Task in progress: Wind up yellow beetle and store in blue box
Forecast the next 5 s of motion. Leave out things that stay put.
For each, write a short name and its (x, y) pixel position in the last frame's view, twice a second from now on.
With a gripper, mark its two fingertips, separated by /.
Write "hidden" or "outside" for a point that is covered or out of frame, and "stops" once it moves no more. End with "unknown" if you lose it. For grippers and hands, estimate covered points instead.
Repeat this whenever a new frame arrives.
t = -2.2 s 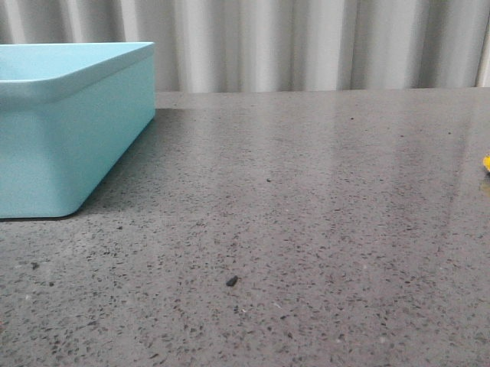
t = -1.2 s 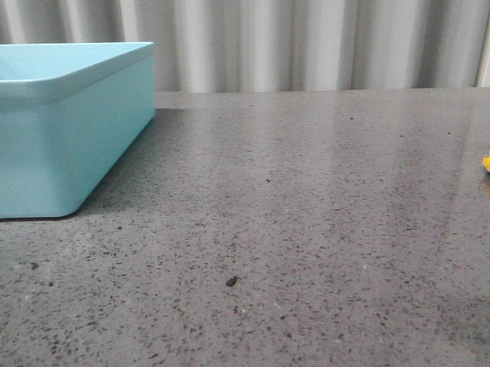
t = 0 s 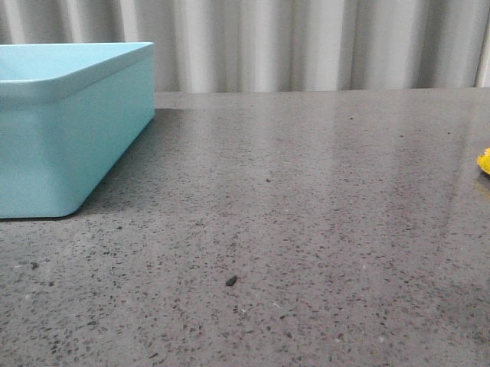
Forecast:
yellow toy beetle car: (485, 162) hidden hidden hidden (322, 158) (171, 158) stops
robot's left gripper: outside outside outside outside outside outside outside (184, 39)/(188, 61) (197, 114)/(185, 141) (200, 141)/(191, 168) (202, 157)/(195, 174)

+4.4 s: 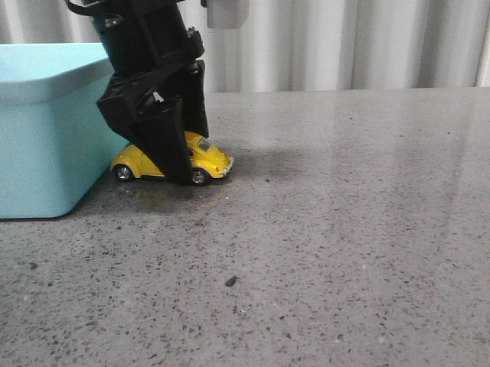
robot's left gripper: (200, 139)/(190, 166) (202, 155)/(195, 175) (230, 92)/(227, 106) outside outside/(26, 62) outside/(26, 124) outside outside stops

